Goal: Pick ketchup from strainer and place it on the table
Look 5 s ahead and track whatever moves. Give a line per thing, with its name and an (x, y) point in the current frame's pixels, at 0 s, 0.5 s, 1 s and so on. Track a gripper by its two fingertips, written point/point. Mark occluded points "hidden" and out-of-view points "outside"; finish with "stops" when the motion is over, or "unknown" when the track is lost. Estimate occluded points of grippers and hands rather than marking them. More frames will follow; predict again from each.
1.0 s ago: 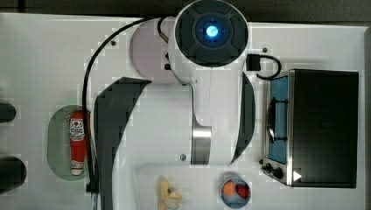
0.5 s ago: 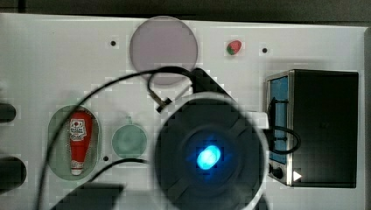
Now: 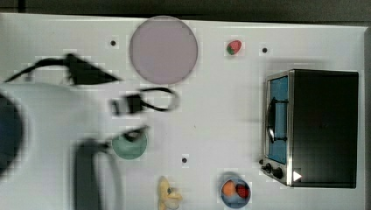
red ketchup bottle: hidden (79, 141) (79, 141) (79, 141) (80, 141) (80, 141) (79, 141) (77, 141) (75, 139) (103, 121) hidden
gripper: (136, 123)/(98, 102) (68, 144)/(32, 139) (51, 149)/(16, 150) (72, 138)/(43, 141) (87, 142)/(61, 142) (90, 135)/(65, 135) (87, 136)/(71, 136) (80, 140)/(61, 138) (70, 137)/(49, 134) (108, 118)/(86, 115) (178, 94)/(156, 91)

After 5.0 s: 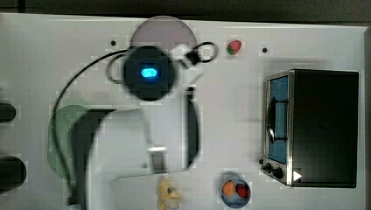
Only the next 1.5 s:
red ketchup bottle: hidden (213, 105) (205, 116) (197, 125)
gripper: (172, 95)/(149, 92) (227, 105)/(206, 100) (216, 122)/(199, 117) (208, 127)/(184, 122)

